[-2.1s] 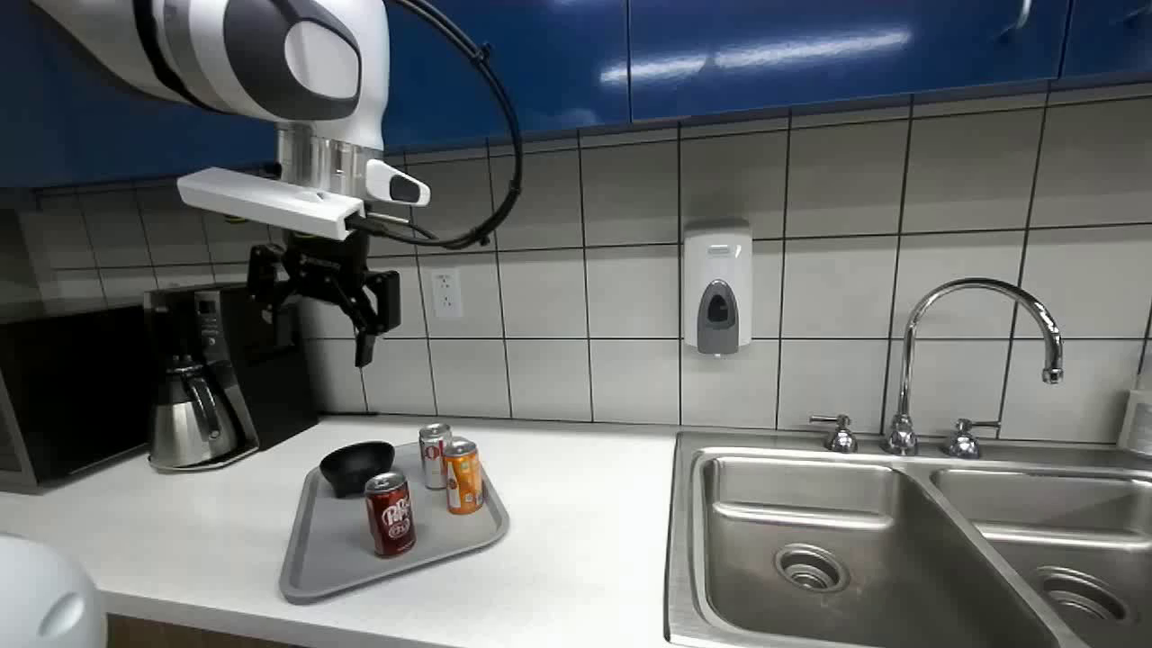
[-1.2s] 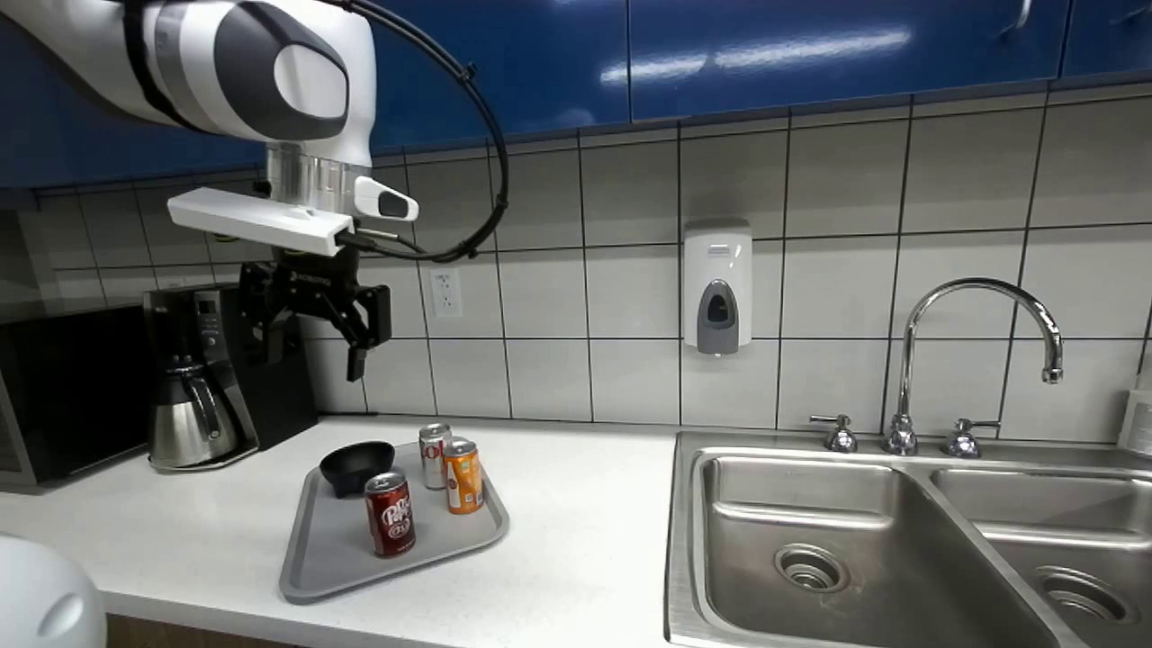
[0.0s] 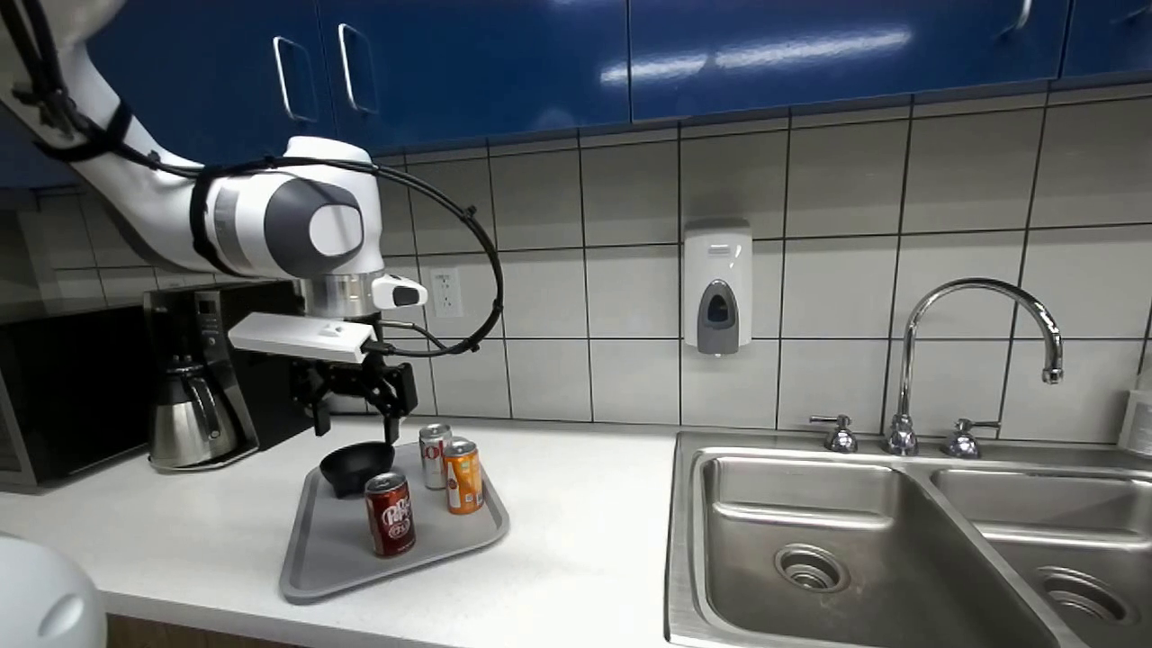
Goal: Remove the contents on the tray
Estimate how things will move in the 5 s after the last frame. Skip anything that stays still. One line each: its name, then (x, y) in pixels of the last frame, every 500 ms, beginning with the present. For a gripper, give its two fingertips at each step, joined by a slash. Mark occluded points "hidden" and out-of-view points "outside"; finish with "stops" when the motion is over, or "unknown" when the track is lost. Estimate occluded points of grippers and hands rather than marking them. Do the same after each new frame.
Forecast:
dark red Dr Pepper can: (389, 515) (389, 515) (389, 515) (389, 515) (389, 515) (389, 515) (379, 507) (363, 496) (348, 485) (316, 487) (284, 495)
gripper: (392, 440)/(326, 434) (406, 460)/(343, 456) (415, 469)/(354, 467) (416, 478)/(356, 478) (420, 491)/(360, 492) (421, 500)/(362, 502) (410, 509)/(371, 511) (406, 494)/(367, 496) (379, 475)/(338, 479) (339, 478)/(296, 484) (307, 484)/(263, 492)

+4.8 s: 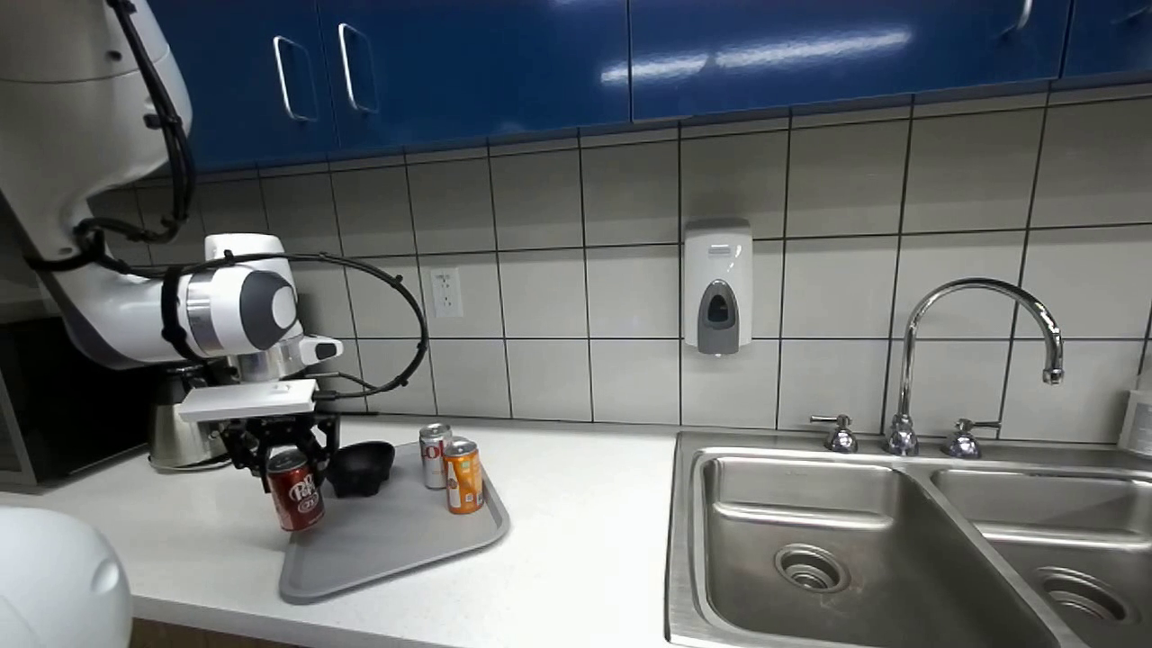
dark red Dr Pepper can: (295, 491) (267, 502) (247, 512) (234, 519) stops
gripper: (319, 481)/(275, 488) (291, 491)/(246, 499) (267, 503)/(220, 512) (259, 508)/(211, 518) (265, 495)/(193, 510) (260, 477)/(189, 491) (291, 442)/(225, 454) (352, 422)/(290, 432) (398, 419)/(340, 427) (412, 419)/(356, 427) (416, 417)/(361, 425)

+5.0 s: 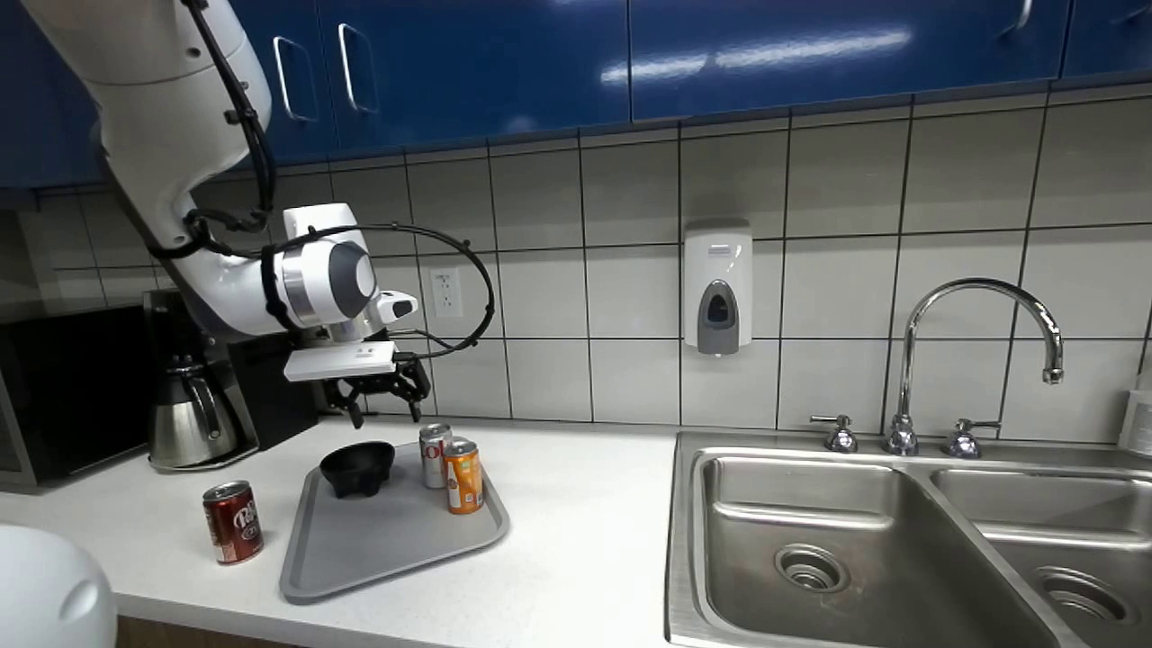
silver Diet Coke can: (437, 455) (437, 455) (437, 455) (437, 455) (437, 455) (437, 455) (437, 455) (435, 453) (436, 445) (449, 434) (472, 423)
gripper: (416, 417)/(361, 425) (438, 413)/(387, 420) (454, 420)/(405, 427) (456, 427)/(408, 434) (458, 436)/(410, 443) (461, 436)/(413, 443) (455, 444)/(423, 448) (454, 443)/(422, 447) (450, 433)/(418, 438) (462, 421)/(431, 426) (486, 410)/(455, 415)

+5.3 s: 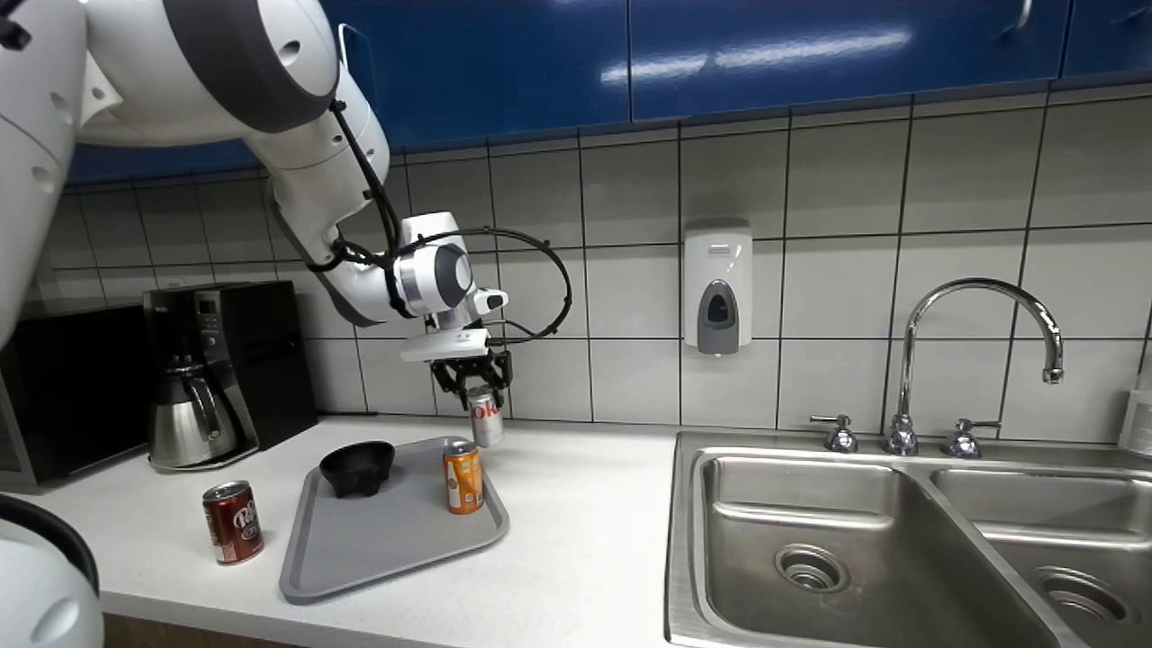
silver Diet Coke can: (486, 418) (511, 418) (526, 421) (532, 429) (536, 436) (541, 443) stops
gripper: (499, 405)/(469, 408) (527, 406)/(497, 408) (544, 412)/(514, 413) (546, 417)/(516, 419) (553, 426)/(522, 427) (559, 428)/(524, 430) (566, 424)/(520, 426) (563, 408)/(518, 410) (545, 396)/(499, 398) (525, 401)/(477, 404) (510, 411)/(461, 414)

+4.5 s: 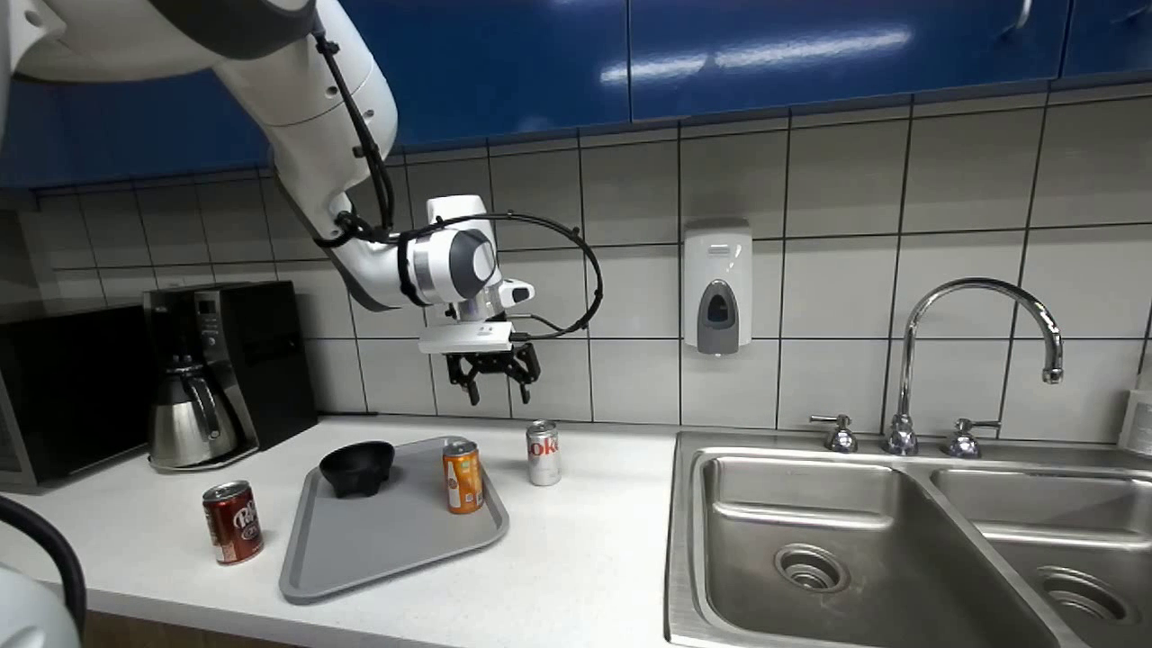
gripper: (526, 401)/(478, 404) (511, 410)/(462, 414) (498, 419)/(449, 422) (493, 428)/(443, 432) (491, 438)/(440, 442) (486, 449)/(435, 452) (480, 457)/(429, 460) (474, 460)/(423, 463) (483, 462)/(432, 464) (482, 467)/(436, 469) (477, 473)/(443, 474)

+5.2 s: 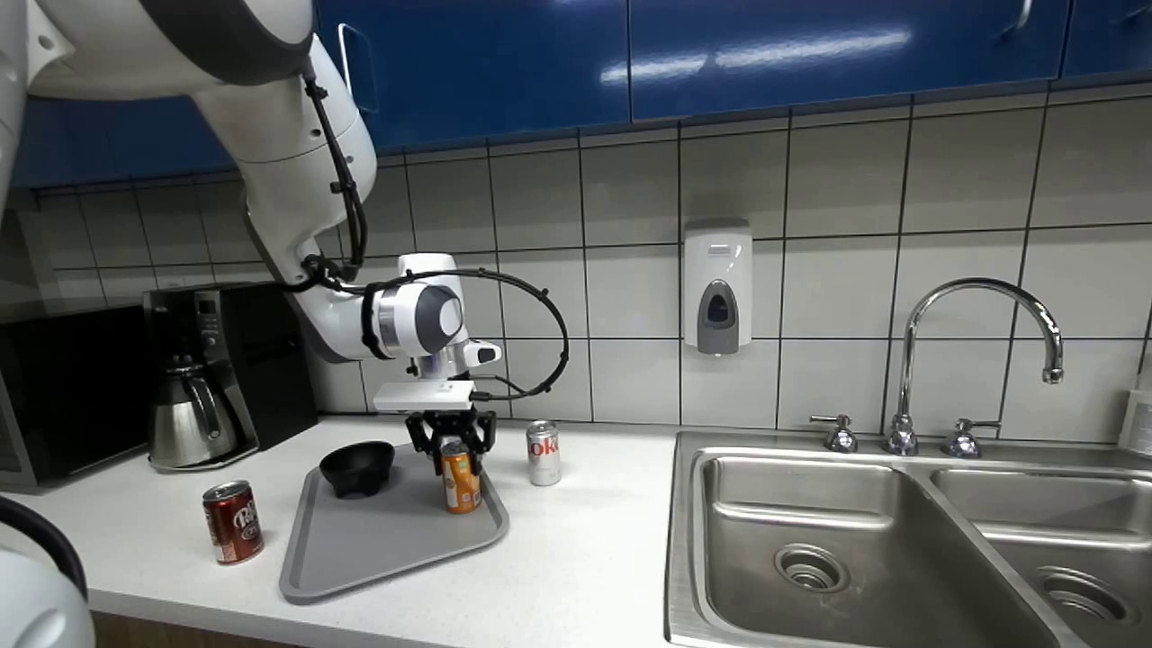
orange soda can: (461, 477) (459, 470) (457, 463) (467, 461) (485, 461) (503, 465) (521, 467) (529, 472) (533, 478) (537, 484) (538, 489)
gripper: (477, 472)/(443, 473) (476, 465)/(442, 466) (473, 457)/(439, 458) (483, 456)/(449, 457) (501, 457)/(467, 457) (519, 460)/(485, 459) (540, 463)/(505, 460) (546, 469)/(512, 466) (548, 477)/(514, 473) (554, 481)/(519, 477) (554, 487)/(520, 483)

